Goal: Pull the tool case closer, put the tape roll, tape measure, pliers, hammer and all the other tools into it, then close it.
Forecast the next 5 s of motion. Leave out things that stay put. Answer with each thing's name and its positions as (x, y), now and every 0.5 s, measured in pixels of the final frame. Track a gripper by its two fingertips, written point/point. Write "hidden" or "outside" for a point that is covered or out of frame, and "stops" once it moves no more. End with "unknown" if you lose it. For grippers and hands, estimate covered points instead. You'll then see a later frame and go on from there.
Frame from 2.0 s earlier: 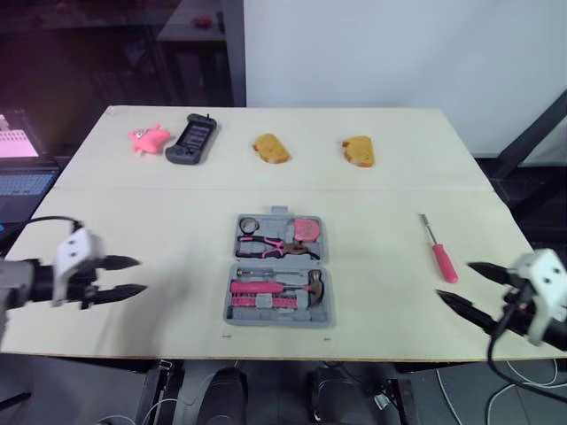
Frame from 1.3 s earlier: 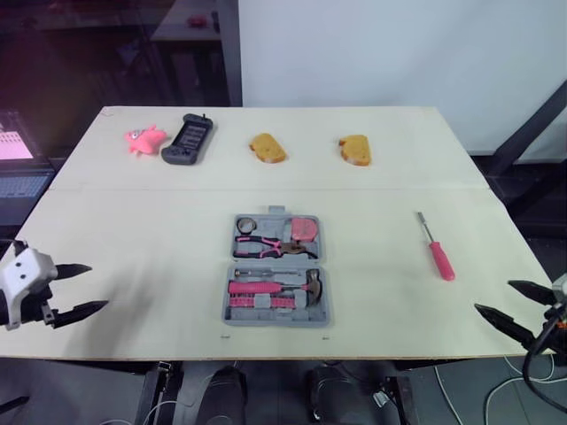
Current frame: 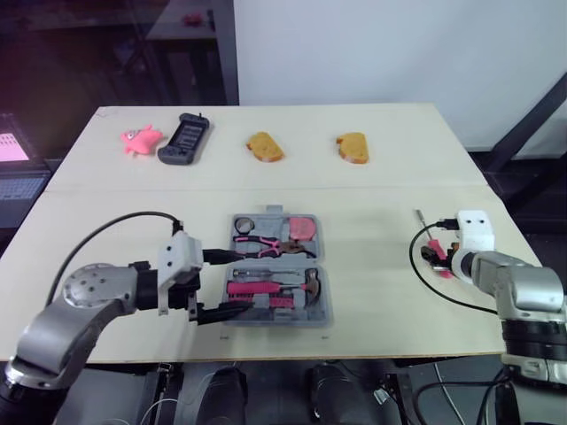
pink-handled screwdriver: (438, 251) (432, 248) (432, 246) (407, 263) (377, 285) (359, 298) (359, 298) (359, 298) (362, 297) (362, 294) (363, 283)
left gripper: (245, 257)/(254, 304) (242, 256)/(252, 304) (240, 256)/(250, 303) (237, 258)/(246, 304) (233, 260)/(241, 306) (231, 261)/(238, 307) (230, 259)/(238, 305) (234, 257)/(243, 302) (233, 258)/(243, 302) (231, 257)/(241, 301) (228, 255)/(235, 300)
right gripper: (423, 254)/(446, 249) (418, 251)/(441, 245) (423, 245)/(435, 242) (400, 261)/(410, 258) (370, 282)/(381, 279) (351, 283)/(370, 277) (352, 242)/(384, 229) (350, 273)/(379, 275) (350, 284)/(368, 281) (355, 284)/(365, 282) (363, 282)/(370, 276)

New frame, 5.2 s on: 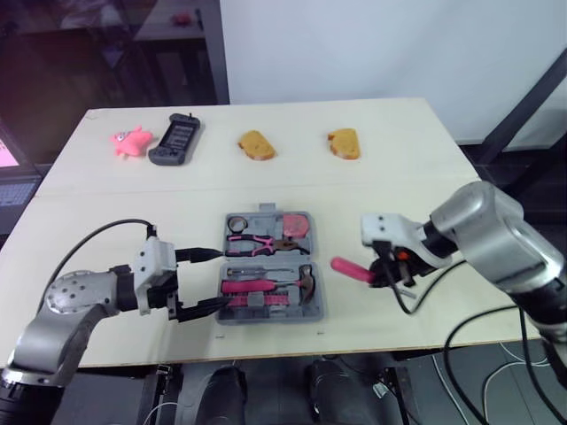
pink-handled screwdriver: (365, 276) (363, 267) (358, 267) (353, 267) (353, 267) (353, 267) (342, 260) (314, 241) (279, 266) (262, 296) (260, 306)
left gripper: (225, 253)/(231, 298) (227, 248)/(233, 297) (227, 249)/(233, 297) (227, 251)/(233, 298) (228, 251)/(233, 297) (229, 250)/(234, 296) (223, 250)/(228, 296) (205, 252)/(213, 295) (188, 264)/(196, 308) (184, 274)/(190, 320) (187, 277)/(192, 325)
right gripper: (370, 282)/(374, 274) (361, 273)/(368, 267) (355, 258)/(373, 251) (350, 248)/(378, 238) (351, 260)/(372, 251) (351, 273)/(367, 265) (342, 272)/(352, 263) (319, 250)/(325, 240) (287, 273)/(290, 263) (270, 301)/(272, 292) (268, 311)/(268, 302)

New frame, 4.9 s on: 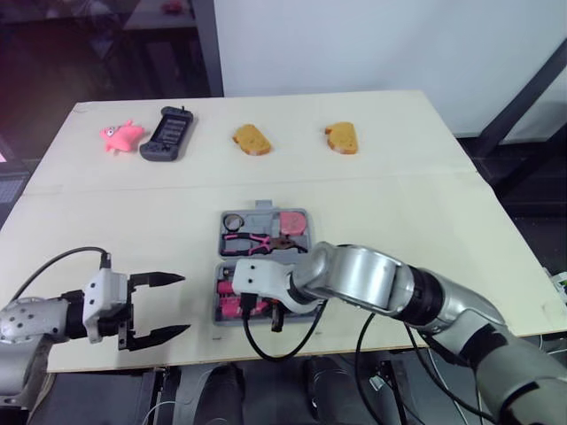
pink-handled screwdriver: (261, 306) (259, 311) (258, 313) (258, 313) (259, 313) (260, 313) (260, 313) (261, 312) (263, 312) (264, 314) (261, 331)
grey tool case: (267, 268) (267, 268) (267, 268) (267, 268) (267, 268) (267, 268) (267, 268) (268, 268) (272, 268) (273, 270) (271, 284)
left gripper: (186, 278)/(191, 325) (187, 279)/(192, 326) (186, 280)/(192, 327) (188, 280)/(193, 327) (190, 280)/(195, 327) (191, 280)/(197, 327) (191, 280)/(197, 327) (191, 270)/(199, 310) (203, 255)/(208, 267) (218, 263)/(218, 267) (221, 279)/(221, 283)
right gripper: (268, 311)/(269, 302) (261, 315)/(262, 306) (255, 318)/(258, 307) (254, 314)/(256, 305) (253, 309)/(255, 303) (253, 307)/(254, 303) (256, 314)/(257, 310) (263, 293)/(264, 289) (307, 260)/(309, 257) (318, 263)/(320, 259) (311, 275)/(313, 271)

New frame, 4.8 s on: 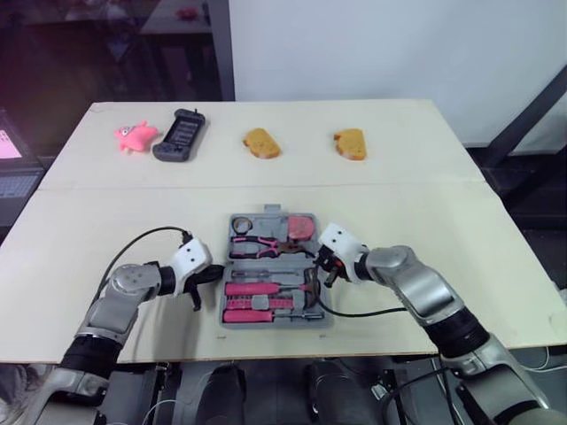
pink-handled screwdriver: (265, 316) (255, 353) (252, 359) (254, 363) (255, 358) (256, 350) stops
grey tool case: (275, 272) (266, 301) (265, 306) (264, 310) (264, 306) (267, 299) stops
left gripper: (225, 267)/(225, 272) (215, 296)/(214, 300) (214, 300)/(212, 305) (215, 302)/(214, 306) (221, 295)/(220, 298) (224, 288)/(222, 291) (221, 285)/(219, 288) (215, 289)/(214, 293) (212, 326)/(212, 329) (224, 330)/(224, 334) (234, 325)/(233, 329)
right gripper: (314, 264)/(315, 260) (308, 291)/(310, 288) (308, 297)/(310, 293) (307, 298)/(309, 294) (306, 293)/(308, 289) (307, 287)/(308, 283) (309, 285)/(310, 282) (318, 283)/(320, 280) (336, 281)/(337, 278) (318, 276)/(319, 272) (298, 252)/(304, 254)

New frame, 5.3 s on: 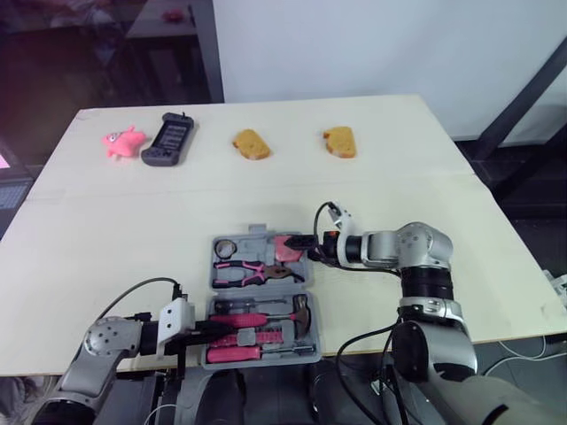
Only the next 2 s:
grey tool case: (260, 300) (258, 296) (254, 297) (255, 318) (259, 327)
left gripper: (237, 328)/(237, 331) (235, 326)/(235, 330) (208, 316)/(208, 319) (174, 297)/(174, 300) (161, 285)/(161, 288)
right gripper: (283, 243)/(299, 253) (282, 231)/(297, 243) (282, 235)/(294, 243) (301, 262)/(306, 291) (346, 270)/(343, 316)

